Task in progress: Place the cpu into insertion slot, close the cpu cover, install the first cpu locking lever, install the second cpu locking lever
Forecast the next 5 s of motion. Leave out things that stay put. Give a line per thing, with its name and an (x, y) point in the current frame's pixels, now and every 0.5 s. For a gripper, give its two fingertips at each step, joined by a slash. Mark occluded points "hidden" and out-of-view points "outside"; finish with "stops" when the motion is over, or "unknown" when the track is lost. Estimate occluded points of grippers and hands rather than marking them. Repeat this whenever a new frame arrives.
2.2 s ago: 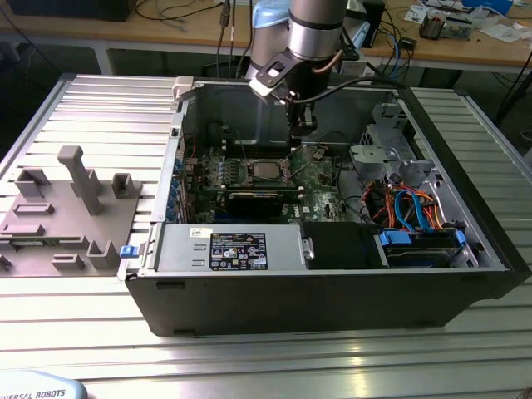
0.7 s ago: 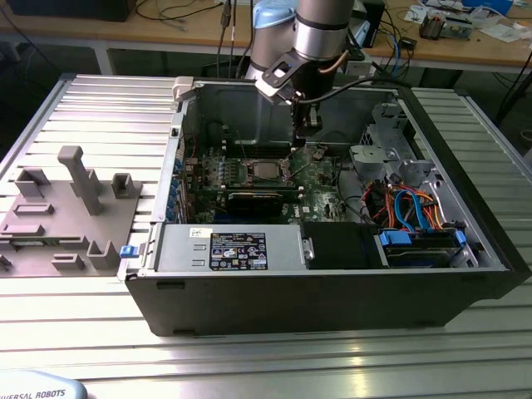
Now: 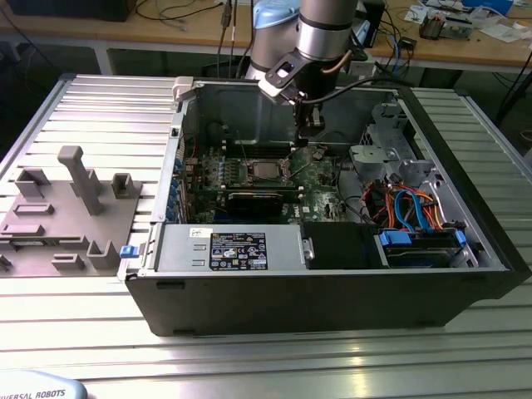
gripper: (300, 146)/(300, 145) (301, 146)/(301, 145) (304, 146)/(304, 145) (305, 146)/(305, 146) (307, 146)/(307, 146) (308, 146)/(308, 146) (309, 146)/(309, 146) stops

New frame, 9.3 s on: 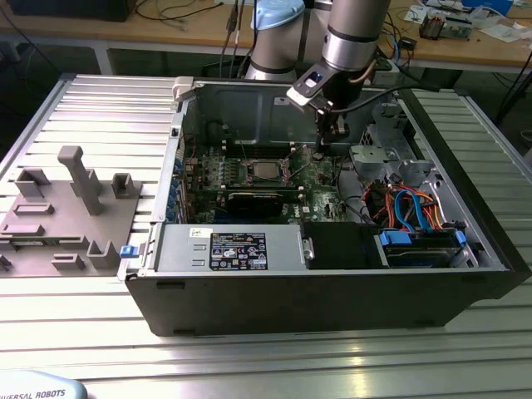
gripper: (321, 151)/(321, 151) (320, 153)/(320, 153) (318, 154)/(318, 153) (314, 154)/(314, 154) (311, 154)/(311, 154) (309, 154)/(309, 154) stops

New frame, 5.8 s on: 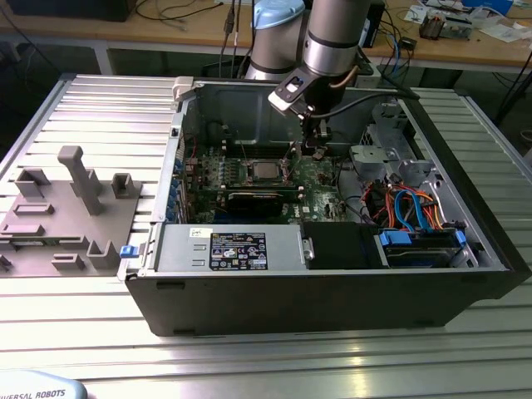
metal cpu socket cover: (293, 159) (293, 159) (293, 159) (292, 158) (290, 158) (289, 158) (288, 157) (287, 157) (286, 157) (281, 160) (269, 168)
gripper: (306, 153)/(306, 153) (306, 153)/(306, 153) (306, 154)/(305, 153) (304, 154)/(304, 153) (301, 154)/(301, 153) (298, 154)/(298, 153) (298, 154)/(298, 154) (296, 154)/(296, 154) (294, 154)/(294, 154) (292, 155)/(292, 154) (289, 155)/(289, 155)

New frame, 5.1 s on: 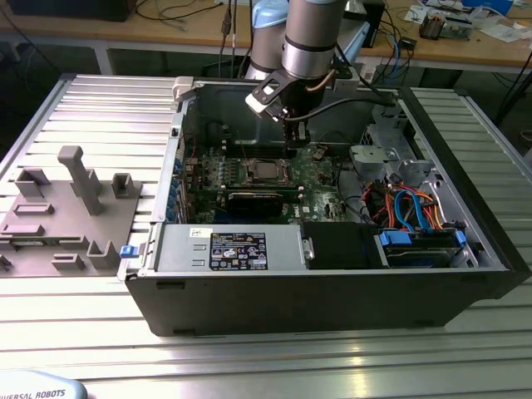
gripper: (288, 156)/(288, 155) (287, 156)/(287, 156) (261, 166)/(261, 166) (259, 168)/(259, 168) (258, 170)/(258, 169) (258, 170)/(258, 170) (258, 170)/(258, 170) (262, 170)/(262, 170) (259, 170)/(259, 170) stops

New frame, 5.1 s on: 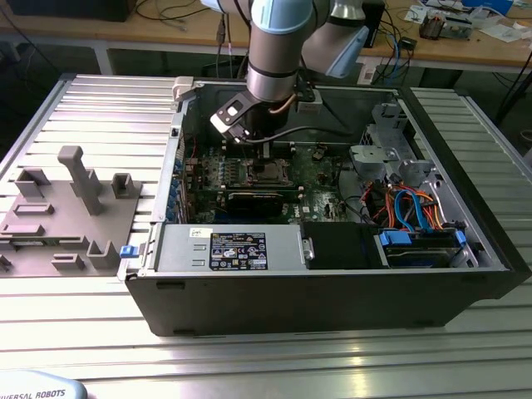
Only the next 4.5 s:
gripper: (258, 170)/(258, 170) (262, 169)/(262, 169) (267, 168)/(267, 167) (269, 165)/(269, 165) (269, 161)/(269, 161) (270, 157)/(270, 157) (270, 153)/(270, 152) stops

